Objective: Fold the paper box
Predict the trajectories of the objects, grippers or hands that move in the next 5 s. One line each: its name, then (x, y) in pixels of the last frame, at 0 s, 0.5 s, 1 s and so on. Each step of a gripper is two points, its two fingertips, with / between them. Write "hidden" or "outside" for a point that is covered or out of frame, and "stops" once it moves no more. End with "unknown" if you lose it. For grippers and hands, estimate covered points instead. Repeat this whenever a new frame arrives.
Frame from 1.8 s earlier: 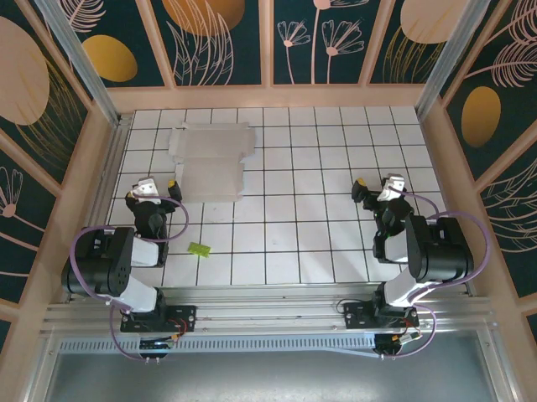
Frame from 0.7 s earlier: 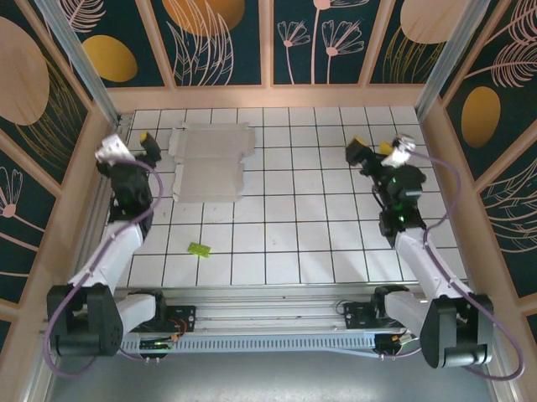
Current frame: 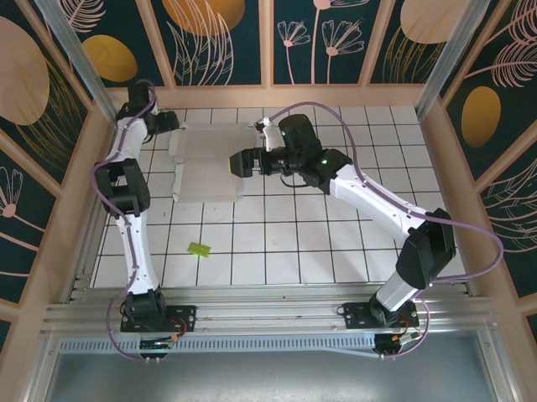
white and blue paper box: (211, 161) (216, 163) (232, 168) (261, 174) (277, 175) (279, 176) (280, 176) (288, 181) (290, 193) (290, 197) (287, 198)
robot's left gripper: (151, 129)/(172, 123) (170, 139)/(179, 135) (189, 145)/(189, 145) (230, 134)/(230, 134) (247, 136)/(247, 136) (247, 133)/(247, 133) (242, 131)/(246, 133) (213, 131)/(229, 135) (217, 153)/(230, 148) (254, 167)/(262, 156) (259, 165)/(266, 155)
robot's right gripper: (230, 164)/(252, 160) (233, 174)/(256, 172) (258, 156)/(281, 157) (299, 123)/(323, 115) (293, 128)/(302, 113) (293, 138)/(295, 133) (290, 136)/(291, 135) (288, 138)/(288, 138) (293, 165)/(293, 164) (291, 168)/(291, 166) (291, 169)/(291, 166)

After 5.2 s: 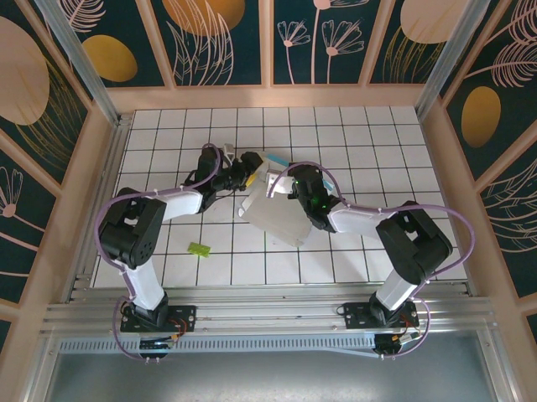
robot's left gripper: (256, 174)/(264, 161) (275, 161)/(277, 156) (276, 159)/(276, 158) (276, 159)/(276, 159) (276, 159)/(277, 157) (273, 163)/(276, 156) (250, 131)/(263, 126) (261, 152)/(271, 151) (268, 155)/(274, 154) (248, 168)/(259, 168) (254, 177)/(264, 177)
robot's right gripper: (291, 168)/(291, 166) (291, 169)/(292, 167) (275, 175)/(285, 155) (295, 133)/(309, 130) (289, 158)/(297, 162) (289, 164)/(296, 168) stops

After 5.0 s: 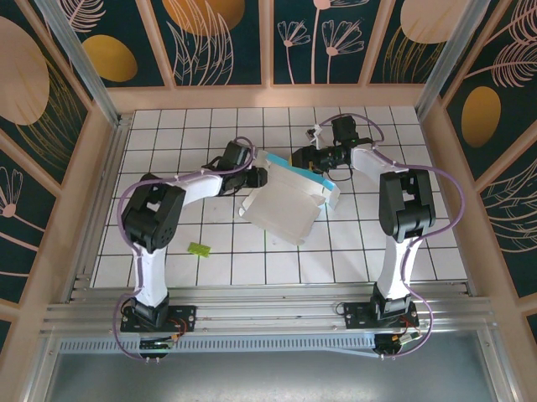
white and blue paper box: (289, 198) (284, 198) (281, 198) (285, 193) (280, 193) (275, 195) (274, 195) (271, 196) (265, 191) stops
robot's left gripper: (254, 177)/(264, 177) (258, 170)/(269, 171) (258, 169)/(269, 170) (259, 174)/(267, 175) (256, 173)/(269, 175) (246, 173)/(264, 175) (242, 175)/(261, 176) (232, 174)/(251, 171) (228, 172)/(246, 170) (235, 170)/(249, 172) (238, 172)/(250, 174)
robot's right gripper: (289, 164)/(297, 167) (289, 164)/(297, 167) (289, 163)/(297, 166) (298, 158)/(307, 161) (300, 157)/(310, 161) (301, 159)/(311, 163) (300, 157)/(318, 157) (295, 169)/(304, 167) (297, 166)/(298, 165) (290, 168)/(291, 166) (294, 162)/(295, 160)

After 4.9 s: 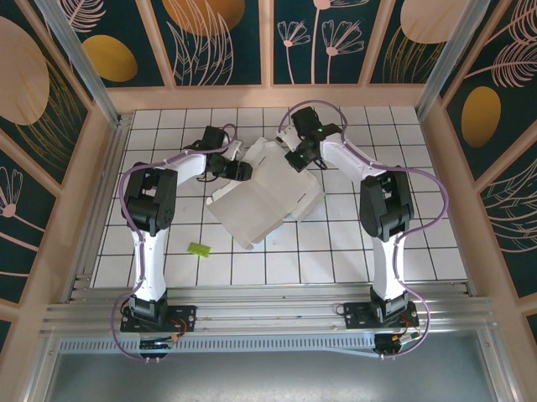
white and blue paper box: (266, 192) (268, 191) (271, 191) (273, 191) (276, 189) (279, 188) (284, 188) (288, 188) (287, 194) (285, 200) (288, 206)
robot's left gripper: (236, 172)/(250, 175) (246, 172)/(252, 173) (249, 177)/(255, 177) (254, 176)/(260, 176) (249, 173)/(260, 172) (235, 142)/(251, 150) (246, 153)/(255, 159) (252, 166)/(255, 167) (257, 170)/(257, 170) (259, 182)/(260, 182) (263, 188)/(263, 188)
robot's right gripper: (293, 162)/(295, 160) (295, 161)/(296, 160) (295, 159)/(296, 158) (295, 156)/(296, 155) (295, 157)/(296, 156) (291, 156)/(291, 155) (290, 156)/(290, 155) (290, 154)/(290, 153) (291, 155)/(291, 154) (293, 169)/(293, 167) (283, 187)/(293, 170)

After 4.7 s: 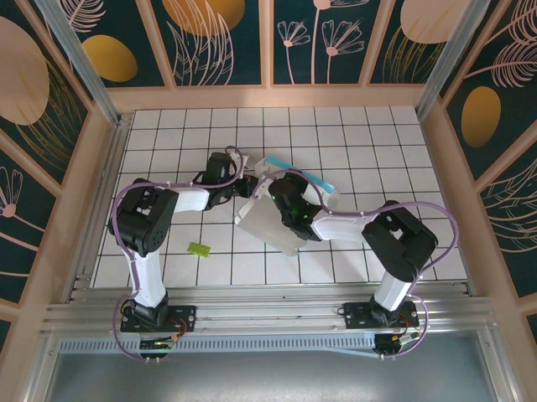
white and blue paper box: (284, 203) (290, 207) (297, 209) (305, 203) (306, 201) (308, 200) (306, 203) (305, 209) (301, 211) (294, 211) (286, 210)
robot's left gripper: (260, 184)/(260, 184) (261, 190)/(261, 190) (262, 189)/(262, 189) (263, 189)/(263, 189) (265, 180)/(265, 180) (273, 172)/(273, 172) (278, 174)/(278, 174) (279, 180)/(279, 180) (279, 181)/(279, 181) (280, 176)/(280, 176) (278, 181)/(278, 181)
robot's right gripper: (291, 177)/(293, 172) (273, 183)/(291, 162) (300, 142)/(315, 140) (299, 163)/(306, 164) (304, 152)/(316, 153) (310, 160)/(318, 161) (313, 165)/(319, 168) (312, 171)/(318, 173) (309, 174)/(316, 176) (308, 172)/(315, 173) (303, 175)/(310, 176)

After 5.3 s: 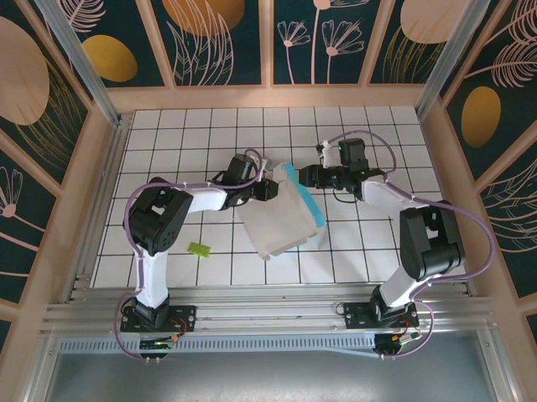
white and blue paper box: (283, 213) (282, 213) (282, 213) (282, 214) (281, 214) (280, 214) (277, 211) (285, 206) (292, 200) (295, 196) (295, 196)
robot's left gripper: (273, 188)/(278, 189) (259, 184)/(271, 188) (243, 157)/(254, 164) (267, 167)/(272, 175) (275, 177)/(278, 183) (281, 178)/(283, 181) (286, 177)/(287, 177) (288, 175)/(288, 175) (276, 170)/(276, 171) (267, 173)/(274, 176) (264, 145)/(274, 145)
robot's right gripper: (298, 177)/(306, 177) (296, 179)/(306, 177) (296, 179)/(306, 177) (296, 179)/(306, 177) (293, 180)/(303, 178) (293, 180)/(302, 178) (293, 179)/(304, 178) (294, 179)/(304, 178) (307, 169)/(324, 173) (317, 160)/(335, 167) (329, 152)/(348, 160)

